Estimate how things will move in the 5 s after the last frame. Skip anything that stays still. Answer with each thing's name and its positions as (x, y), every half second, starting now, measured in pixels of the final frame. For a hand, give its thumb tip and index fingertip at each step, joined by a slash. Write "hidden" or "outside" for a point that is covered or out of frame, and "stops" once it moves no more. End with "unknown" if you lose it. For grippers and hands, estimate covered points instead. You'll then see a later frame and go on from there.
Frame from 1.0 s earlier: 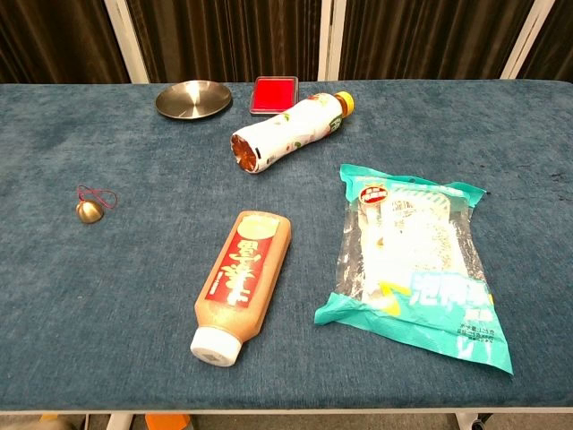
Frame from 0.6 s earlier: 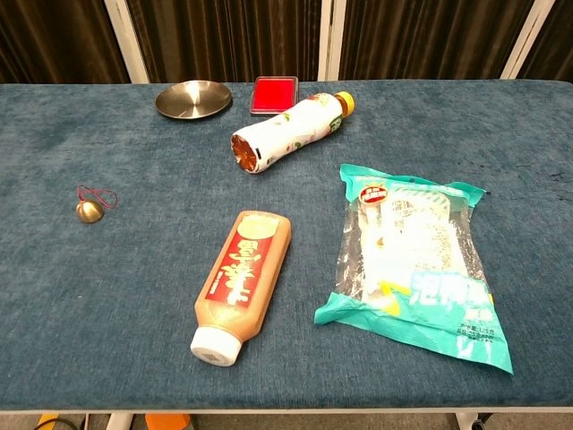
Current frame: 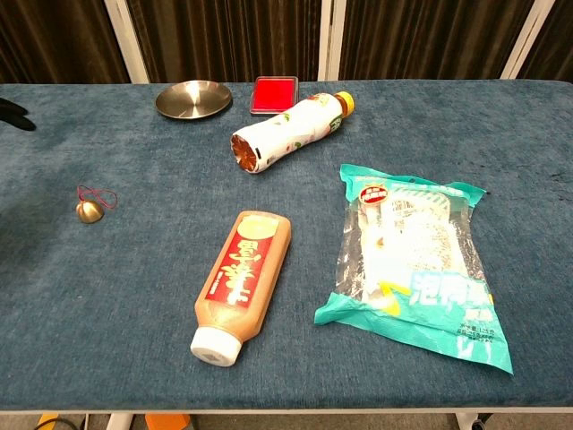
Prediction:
small brass bell with red string: (90, 210) (90, 210) (90, 210) (90, 210) (90, 210) (90, 210) (91, 209) (85, 194) (52, 127) (31, 125) (38, 155)
left robot hand: (0, 199)/(35, 128) (67, 228)/(100, 164) (73, 222)/(97, 183) (77, 213)/(88, 196) (82, 210)/(84, 199) (83, 207)/(85, 198) (84, 204)/(85, 197) (77, 188)/(76, 182) (40, 119)/(38, 113) (21, 117)/(19, 111) (30, 147)/(29, 141)

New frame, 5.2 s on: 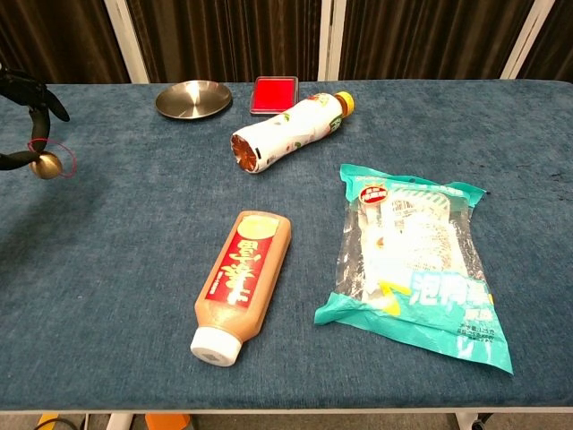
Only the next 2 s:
small brass bell with red string: (47, 164) (64, 185) (76, 206) stops
left robot hand: (39, 156)/(38, 150) (57, 177)/(56, 172) (69, 200)/(69, 194) (69, 201)/(77, 177) (66, 198)/(86, 148)

